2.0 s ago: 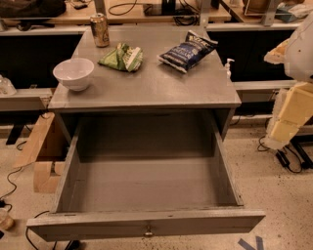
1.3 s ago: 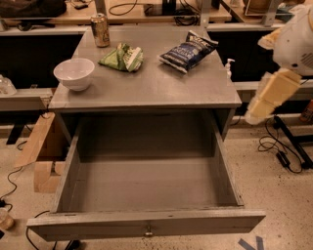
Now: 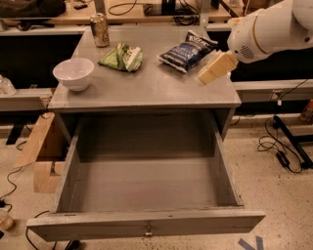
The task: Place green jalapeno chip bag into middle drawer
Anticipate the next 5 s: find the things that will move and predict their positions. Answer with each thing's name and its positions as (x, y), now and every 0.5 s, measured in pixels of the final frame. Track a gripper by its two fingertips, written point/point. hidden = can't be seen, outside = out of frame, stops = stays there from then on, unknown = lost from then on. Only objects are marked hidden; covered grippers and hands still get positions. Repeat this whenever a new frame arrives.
robot gripper with yellow fingers: (229, 23)/(200, 82) (214, 18)/(185, 68) (200, 12)/(171, 54) (187, 9)/(157, 45) (176, 11)/(147, 48) (165, 13)/(137, 51) (155, 19)/(128, 57) (145, 27)/(121, 63) (135, 35)/(113, 69) (130, 43)/(115, 65) (125, 45)/(116, 62)

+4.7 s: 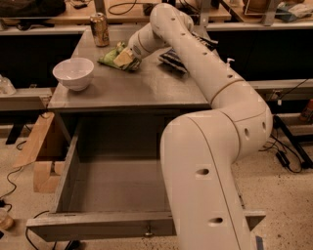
green jalapeno chip bag: (121, 57) (120, 56) (118, 55) (119, 53) (124, 51) (128, 54) (131, 67) (134, 104) (134, 132) (134, 151) (133, 152)
robot gripper with yellow fingers: (128, 46)/(115, 63) (124, 45)/(116, 61) (120, 43)/(116, 59) (119, 41)/(118, 57) (121, 38)/(123, 53) (124, 40)/(127, 56) (131, 53)/(131, 70) (135, 91)/(134, 106) (135, 119)/(135, 134) (135, 138)/(135, 153) (134, 139)/(133, 154)

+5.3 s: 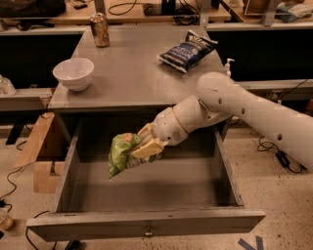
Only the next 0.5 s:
green jalapeno chip bag: (132, 153) (138, 161)
robot gripper with yellow fingers: (133, 140)/(133, 154) (131, 131)/(138, 170)

